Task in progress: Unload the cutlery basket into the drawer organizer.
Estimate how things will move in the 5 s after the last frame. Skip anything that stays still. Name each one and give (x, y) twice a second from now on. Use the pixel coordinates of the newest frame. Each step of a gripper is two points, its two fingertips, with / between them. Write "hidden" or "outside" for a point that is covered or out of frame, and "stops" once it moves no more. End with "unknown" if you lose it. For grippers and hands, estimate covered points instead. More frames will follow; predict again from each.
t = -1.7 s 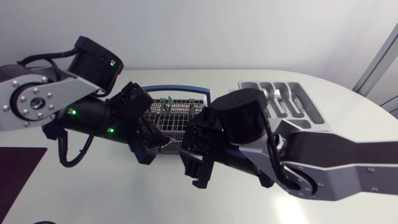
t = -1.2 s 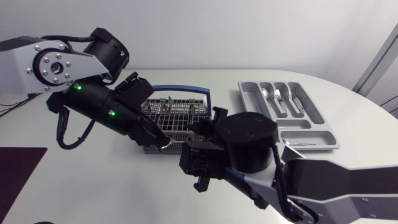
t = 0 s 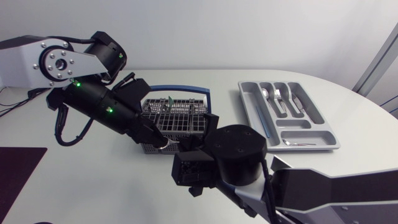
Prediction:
small metal spoon: (178, 142) (178, 144) (181, 148) (211, 144) (257, 134) (297, 128) (306, 136) (299, 143) stops
white plastic spoon: (204, 110) (204, 110) (204, 110) (204, 110) (204, 110) (204, 110) (204, 110) (204, 110) (204, 110) (204, 110) (204, 119)
robot's left gripper: (164, 149)/(165, 149) (165, 151)/(166, 152) (160, 145)/(171, 154) (150, 127)/(167, 141) (143, 133)/(161, 148) (140, 128)/(158, 145) (139, 130)/(157, 147) (139, 132)/(157, 149) (128, 139)/(146, 158) (135, 156)/(141, 162) (140, 153)/(142, 154)
robot's right gripper: (178, 141)/(179, 138) (179, 143)/(179, 142) (178, 144)/(178, 143) (219, 144)/(219, 144) (273, 129)/(273, 128) (294, 130)/(294, 130) (302, 141)/(302, 141) (302, 147)/(301, 137) (275, 118)/(277, 98) (221, 100)/(222, 98) (205, 93)/(205, 93)

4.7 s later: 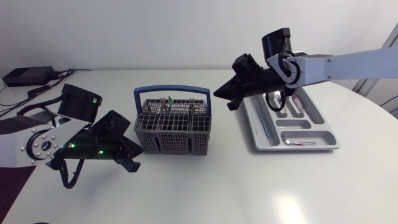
gray cutlery basket with blue handle: (173, 124) (174, 129) (176, 132) (181, 134) (182, 134) (183, 134) (183, 134) (181, 132) (180, 130) stops
white plastic spoon: (204, 110) (204, 125) (202, 141) (196, 154) (198, 153) (199, 153) (198, 153) (184, 153) (166, 147) (150, 139) (149, 136)
green plastic spoon: (170, 108) (176, 113) (183, 118) (192, 120) (193, 120) (194, 119) (194, 119) (195, 119) (192, 121) (187, 123) (186, 122)
robot's left gripper: (140, 153)/(144, 156) (140, 147)/(141, 148) (142, 127)/(143, 128) (149, 113)/(150, 114) (135, 122)/(136, 123) (150, 154)/(151, 156) (159, 169)/(160, 171) (159, 164)/(161, 166) (144, 142)/(146, 143) (143, 124)/(144, 125) (128, 111)/(132, 113)
robot's right gripper: (213, 95)/(214, 94) (202, 100)/(202, 100) (190, 122)/(190, 122) (187, 127)/(187, 127) (212, 99)/(212, 99) (205, 94)/(205, 94) (199, 92)/(199, 92) (199, 101)/(199, 101) (213, 112)/(213, 112) (217, 128)/(217, 128) (219, 116)/(223, 109)

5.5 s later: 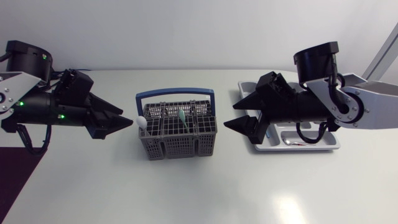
white plastic spoon: (147, 133) (147, 133) (147, 133) (147, 133) (147, 131) (142, 125) (138, 124) (137, 124) (136, 122) (139, 105) (174, 115)
robot's left gripper: (124, 117)/(134, 128) (130, 123)/(137, 136) (138, 123)/(142, 133) (144, 128)/(146, 131) (146, 129)/(146, 129) (140, 119)/(140, 119) (136, 117)/(136, 117) (136, 118)/(136, 119) (136, 115)/(136, 116) (133, 94)/(133, 94) (181, 117)/(181, 118)
robot's right gripper: (223, 126)/(233, 108) (228, 130)/(238, 110) (230, 129)/(240, 109) (232, 129)/(242, 109) (233, 132)/(243, 112) (234, 133)/(244, 113) (237, 132)/(248, 110) (237, 135)/(247, 112) (235, 137)/(246, 113) (233, 137)/(244, 113) (215, 143)/(225, 113)

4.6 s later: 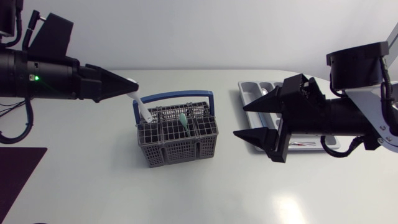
white plastic spoon: (139, 101) (183, 119) (205, 131) (208, 135) (215, 136) (250, 137) (284, 137) (304, 137) (303, 139) stops
robot's left gripper: (139, 94)/(140, 94) (190, 123)/(190, 123) (209, 128)/(210, 128) (209, 130)/(209, 130) (203, 115)/(210, 125) (170, 108)/(185, 130) (155, 147)/(168, 173) (146, 151)/(159, 175) (144, 151)/(157, 175) (141, 151)/(155, 175) (130, 144)/(144, 166)
robot's right gripper: (232, 135)/(243, 110) (210, 148)/(218, 117) (199, 149)/(203, 128) (201, 139)/(202, 136) (206, 138)/(206, 138) (262, 119)/(262, 119) (288, 134)/(288, 133) (302, 137)/(302, 137) (299, 140)/(305, 131) (294, 141)/(308, 119) (261, 143)/(276, 121)

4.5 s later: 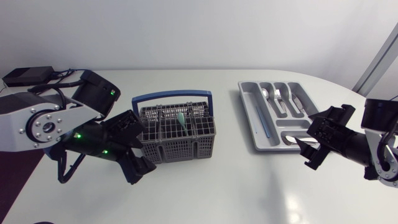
robot's left gripper: (141, 151)/(155, 175) (130, 144)/(144, 166) (158, 115)/(179, 136) (137, 122)/(148, 130) (144, 128)/(147, 130) (147, 116)/(157, 122) (159, 110)/(178, 124) (141, 115)/(161, 127) (127, 122)/(149, 136) (118, 121)/(139, 134) (114, 121)/(135, 133)
robot's right gripper: (294, 141)/(308, 119) (261, 143)/(276, 121) (262, 145)/(277, 122) (262, 145)/(277, 122) (264, 151)/(278, 128) (264, 152)/(278, 128) (264, 152)/(278, 128) (225, 141)/(239, 119) (181, 128)/(196, 114) (166, 117)/(180, 107) (168, 116)/(173, 112)

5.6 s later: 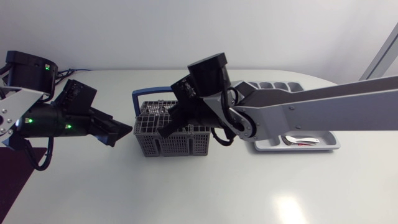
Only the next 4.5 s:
green plastic spoon: hidden (185, 119) (195, 109) (212, 94) (280, 105) (301, 129) hidden hidden hidden hidden
robot's left gripper: (113, 122)/(134, 135) (114, 125)/(134, 137) (114, 125)/(134, 137) (114, 124)/(134, 137) (113, 124)/(134, 137) (113, 126)/(133, 140) (116, 131)/(136, 146) (115, 131)/(135, 147) (117, 140)/(137, 157) (135, 150)/(148, 164)
robot's right gripper: (170, 111)/(170, 111) (177, 99)/(178, 98) (183, 88)/(184, 88) (206, 71)/(207, 71) (272, 88)/(273, 88) (296, 116)/(297, 115) (297, 128)/(297, 128) (294, 137)/(308, 126) (249, 141)/(267, 121) (226, 133)/(228, 130)

